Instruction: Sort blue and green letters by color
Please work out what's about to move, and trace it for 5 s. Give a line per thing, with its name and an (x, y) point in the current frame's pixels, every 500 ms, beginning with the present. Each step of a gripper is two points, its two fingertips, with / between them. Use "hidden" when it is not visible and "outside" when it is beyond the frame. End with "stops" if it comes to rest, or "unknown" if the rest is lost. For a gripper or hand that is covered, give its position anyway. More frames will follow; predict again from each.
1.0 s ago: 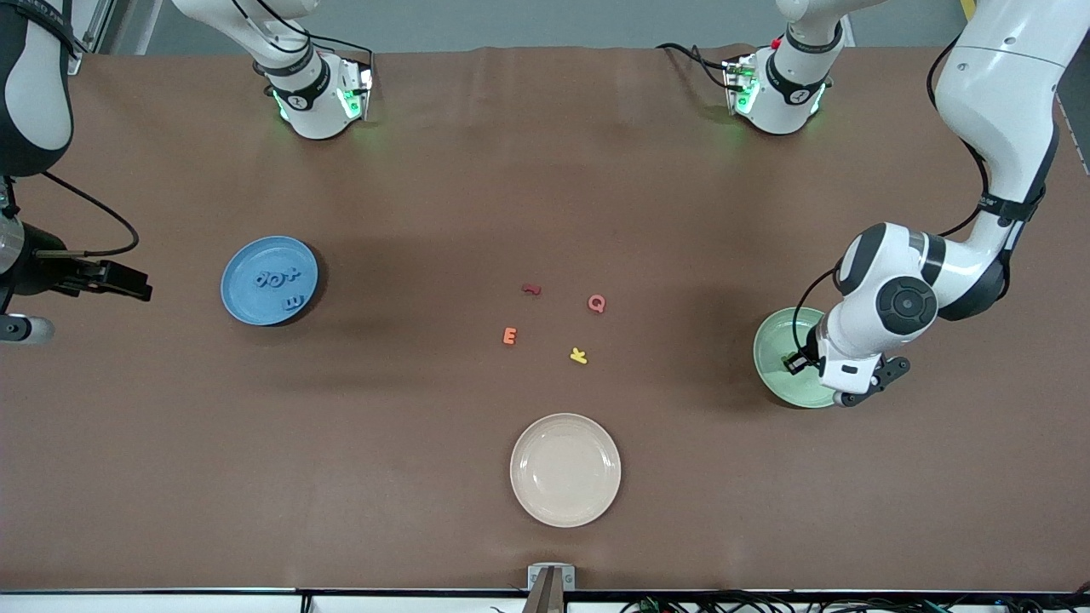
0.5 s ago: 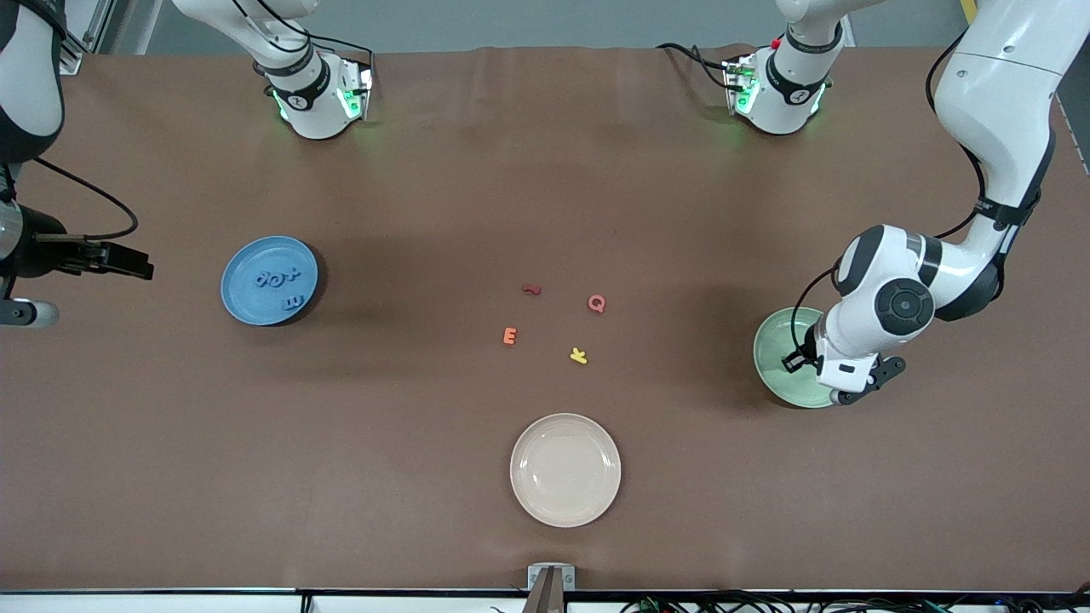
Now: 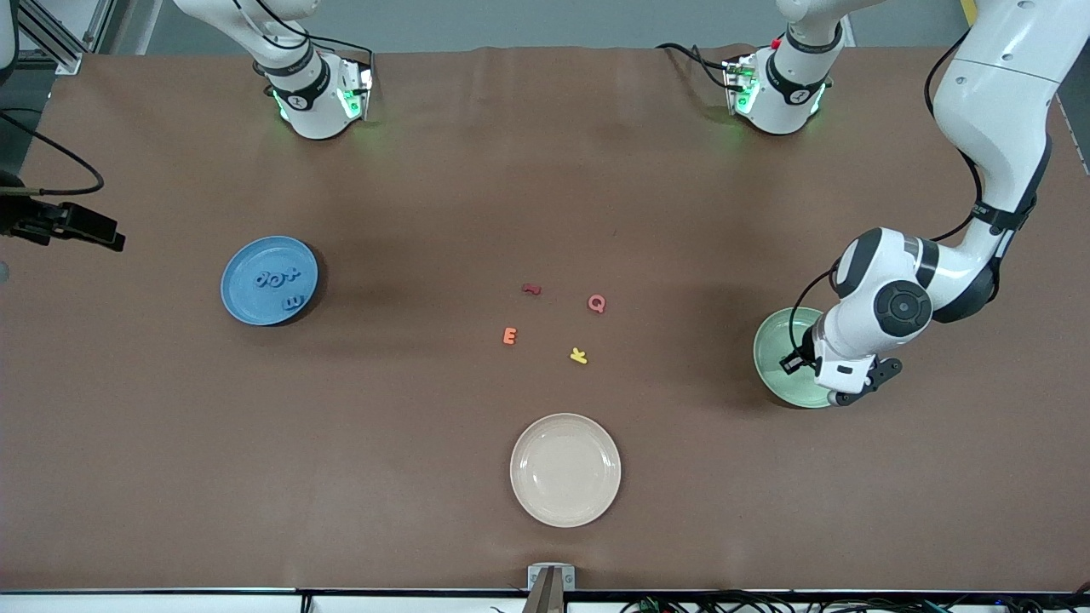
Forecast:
robot's left gripper: (789, 363)/(803, 354) (786, 367)/(810, 351) (792, 388)/(833, 363) (850, 365)/(907, 345) (900, 334)/(966, 315) (911, 302)/(979, 283) (968, 259)/(1040, 246) (976, 235)/(1048, 224) (975, 222)/(1044, 211) (963, 220)/(1032, 211) (938, 219)/(1008, 214)
robot's right gripper: (53, 239)/(121, 244) (49, 220)/(120, 224) (40, 197)/(112, 199) (40, 187)/(112, 189) (50, 189)/(120, 189) stops

